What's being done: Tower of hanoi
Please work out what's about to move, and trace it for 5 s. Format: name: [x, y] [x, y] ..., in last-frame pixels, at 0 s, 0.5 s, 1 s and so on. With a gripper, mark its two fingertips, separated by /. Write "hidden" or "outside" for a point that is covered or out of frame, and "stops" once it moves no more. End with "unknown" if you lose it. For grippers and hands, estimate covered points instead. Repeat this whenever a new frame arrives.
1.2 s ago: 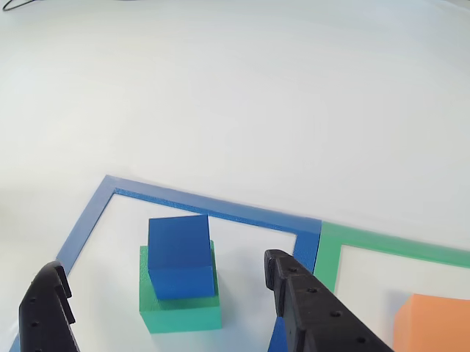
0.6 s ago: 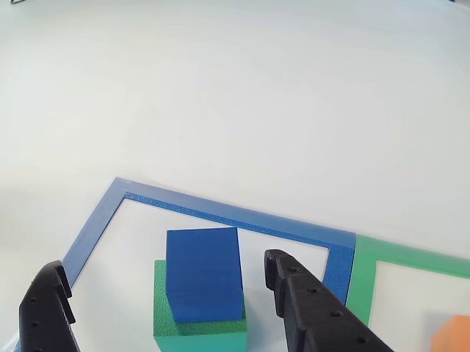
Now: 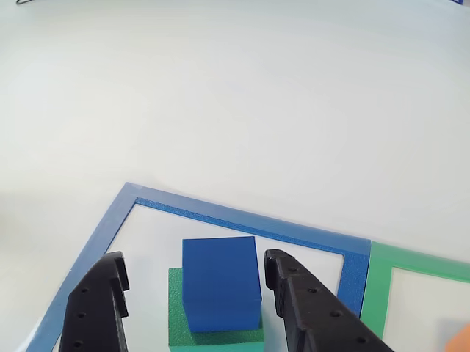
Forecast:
small blue cube: [222, 285] [229, 277] stops
black robot gripper: [117, 253]/[272, 251] [165, 251]/[272, 251] [186, 251]/[274, 251] [186, 251]/[274, 251] [186, 251]/[274, 251] [186, 251]/[274, 251] [186, 251]/[274, 251] [186, 251]/[274, 251] [186, 251]/[274, 251] [185, 251]/[274, 251] [180, 251]/[273, 251]

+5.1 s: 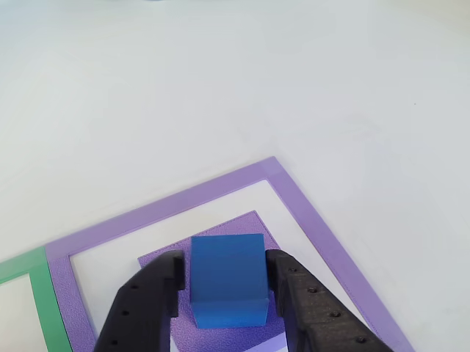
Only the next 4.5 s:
small blue cube: [229, 281] [212, 320] [279, 312] [344, 177] [395, 177] [448, 216] hidden hidden hidden hidden
black robot gripper: [178, 252]/[272, 251] [98, 255]/[272, 251] [179, 252]/[272, 251] [231, 254]/[272, 251] [231, 254]/[272, 251] [146, 255]/[272, 251] [67, 260]/[272, 251] [32, 267]/[272, 251] stops

